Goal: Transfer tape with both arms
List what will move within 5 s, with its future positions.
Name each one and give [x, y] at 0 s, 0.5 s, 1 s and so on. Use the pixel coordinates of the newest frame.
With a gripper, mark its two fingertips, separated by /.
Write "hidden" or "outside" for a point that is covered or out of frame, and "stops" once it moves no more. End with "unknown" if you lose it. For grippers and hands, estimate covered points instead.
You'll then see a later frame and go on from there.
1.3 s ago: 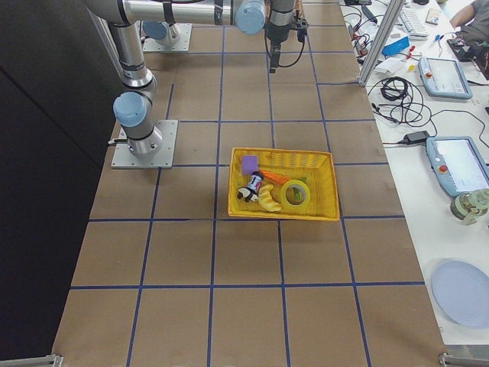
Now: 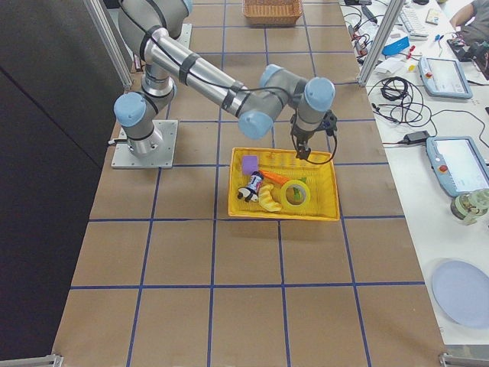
yellow tape roll: [295, 195] [294, 194] [294, 193] [293, 189] [291, 121] [278, 99] [265, 83] [254, 71] stops
right gripper: [301, 159]/[304, 157] [300, 169]/[302, 167] [298, 180]/[300, 177] [297, 186]/[298, 183] [291, 114]/[292, 111] [280, 90]/[281, 87] [268, 72]/[270, 69] [264, 61]/[265, 58] [277, 70]/[277, 67] [275, 75]/[276, 72] [274, 77]/[274, 73]
left gripper: outside outside outside outside outside outside outside outside outside [253, 54]/[253, 51] [252, 68]/[252, 65]

